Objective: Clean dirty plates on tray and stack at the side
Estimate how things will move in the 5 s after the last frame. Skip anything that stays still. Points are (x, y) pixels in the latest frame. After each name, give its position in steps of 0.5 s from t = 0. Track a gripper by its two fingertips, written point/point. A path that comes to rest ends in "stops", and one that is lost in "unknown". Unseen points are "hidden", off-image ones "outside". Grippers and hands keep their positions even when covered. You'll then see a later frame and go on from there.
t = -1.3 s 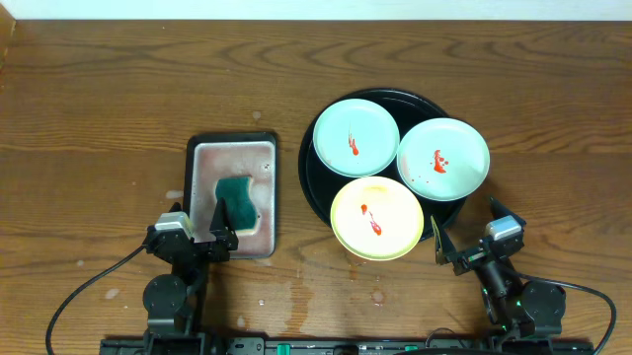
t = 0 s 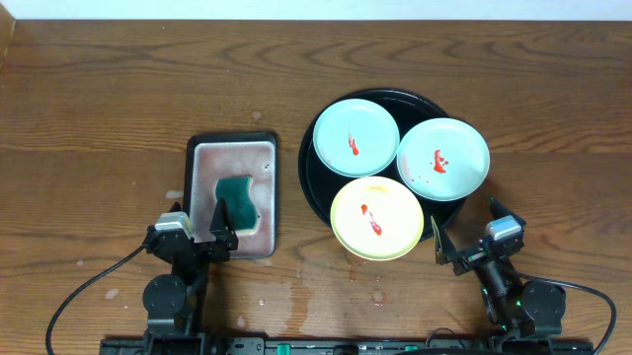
robot's left gripper: (185, 196)/(227, 196) (185, 196)/(227, 196) (190, 195)/(233, 197) (203, 183)/(246, 191) (179, 155)/(225, 151) (193, 173)/(234, 167) (209, 188)/(241, 183) (226, 190)/(250, 187) (232, 195)/(251, 193) (236, 195)/(249, 193) (241, 195)/(244, 195)

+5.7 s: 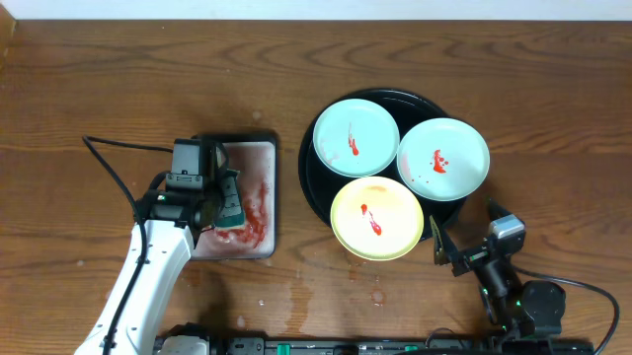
green sponge: (229, 200) (229, 199) (229, 192) (230, 183) (230, 183) (230, 183) (232, 168) (267, 137) (327, 119) (347, 122) (356, 130)
robot's left gripper: (229, 186)/(232, 185) (228, 185)/(231, 185) (229, 181)/(231, 180) (230, 170)/(233, 170) (231, 170)/(234, 170) (231, 170)/(234, 170) (232, 162)/(235, 162) (263, 124)/(265, 124) (337, 102)/(339, 102) (353, 118)/(355, 118) (369, 121)/(372, 121)
robot's right gripper: (433, 217)/(482, 198) (432, 217)/(463, 206) (423, 227)/(457, 208) (423, 208)/(466, 194) (410, 207)/(446, 192) (410, 211)/(443, 197) (410, 211)/(443, 197) (416, 202)/(450, 190) (434, 186)/(466, 183) (443, 178)/(470, 177) (440, 181)/(465, 182)

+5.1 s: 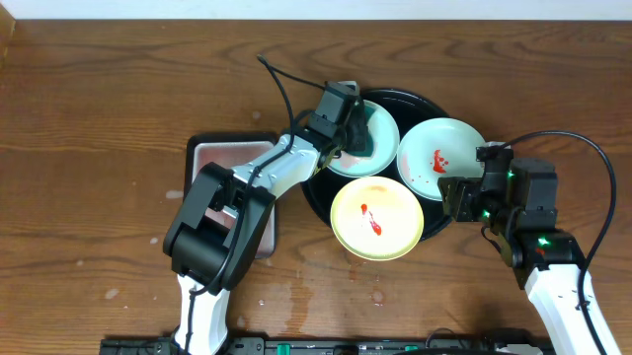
green sponge: (357, 131) (343, 133) (338, 126) (339, 122) (338, 124) (337, 125) (337, 124) (342, 124) (355, 134) (355, 139) (341, 136)
robot's left gripper: (368, 122)/(370, 123) (344, 124)/(346, 124) (347, 108)/(350, 108) (346, 111)/(349, 111) (346, 113)/(348, 113) (345, 115)/(347, 115) (346, 113)/(348, 113) (348, 112)/(351, 112) (362, 122)/(364, 121) (362, 128)/(364, 127) (345, 128)/(348, 127)
robot's right gripper: (440, 181)/(465, 182) (440, 180)/(466, 181) (430, 151)/(459, 150) (390, 103)/(410, 101) (372, 123)/(385, 120) (374, 110)/(389, 107) (384, 114)/(396, 111) (389, 122)/(389, 122) stops

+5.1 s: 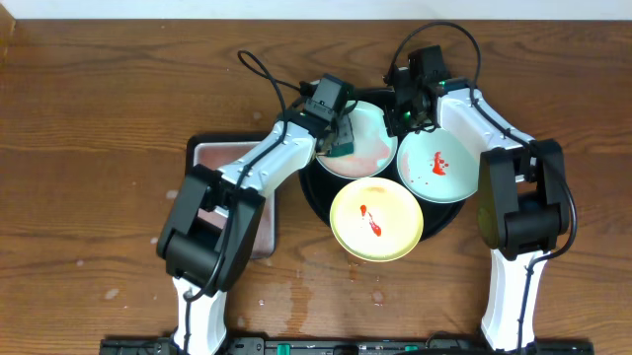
green sponge: (339, 136) (350, 125) (355, 136) (343, 139) (340, 134) (353, 142) (335, 135) (292, 115) (263, 137) (241, 170) (227, 189)
light blue plate: (355, 139) (355, 139) (355, 140) (354, 142) (354, 141) (354, 141) (354, 141) (353, 140) (353, 140) (353, 139) (370, 126)
robot's left gripper: (342, 123)/(345, 122) (354, 110)/(357, 110) (360, 127)/(362, 126) (339, 135)/(342, 135) (355, 124)/(357, 123) (358, 133)/(360, 132) (337, 127)/(339, 127) (305, 86)/(308, 86) (210, 126)/(213, 126) (224, 170)/(227, 169) (221, 164)/(252, 161)
robot's right gripper: (389, 124)/(389, 124) (389, 124)/(389, 124) (389, 124)/(389, 124) (388, 125)/(388, 125) (388, 126)/(388, 126) (388, 126)/(388, 126) (388, 126)/(388, 126) (389, 127)/(389, 127) (389, 129)/(389, 129) (390, 132)/(390, 132) (403, 110)/(403, 110)

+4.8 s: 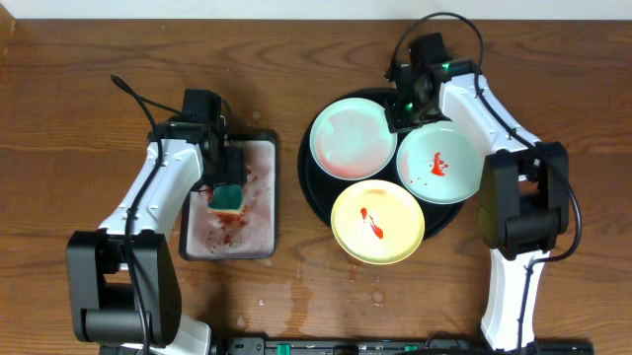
light blue plate: (354, 139) (392, 112) (406, 103) (384, 81) (380, 91) (389, 100) (390, 106) (422, 118) (503, 117) (535, 129) (554, 146)
robot's left gripper: (214, 168)/(245, 165) (210, 137)/(248, 135) (199, 139)/(241, 140) (202, 135)/(245, 137) stops
robot's right gripper: (392, 124)/(392, 124) (436, 89)/(436, 89) (419, 73)/(419, 73) (396, 58)/(396, 58) (390, 66)/(390, 66) (393, 73)/(393, 73) (392, 83)/(392, 83) (423, 79)/(423, 79) (552, 107)/(552, 107) (596, 172)/(596, 172) (600, 167)/(600, 167)

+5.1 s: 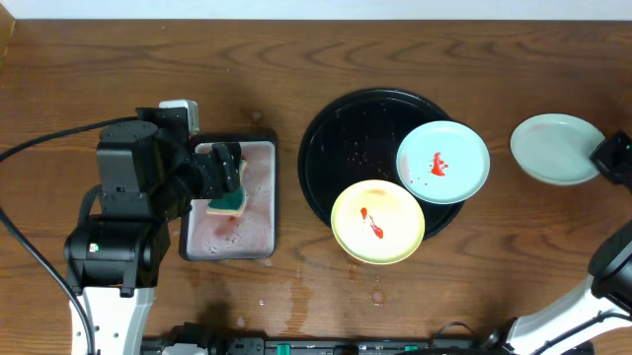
yellow plate: (377, 222) (377, 222) (377, 222) (377, 222) (375, 220) (371, 215) (366, 208) (360, 191) (354, 174) stops
robot's left gripper: (204, 135)/(246, 137) (204, 135)/(246, 137) (205, 148)/(247, 151) (205, 147)/(247, 151) (205, 147)/(247, 151) (205, 147)/(247, 151) (205, 147)/(247, 151) (205, 147)/(247, 151) (203, 150)/(245, 154) (196, 169)/(234, 167) (201, 166)/(234, 162)
robot's right gripper: (599, 166)/(602, 169) (596, 163)/(608, 176) (526, 116)/(543, 122) (432, 193)/(447, 195) (416, 222)/(430, 224) (415, 220)/(426, 221) (409, 209)/(409, 209) (400, 170)/(400, 170) (388, 168)/(401, 171) (395, 136)/(414, 138) (432, 149)/(453, 146)

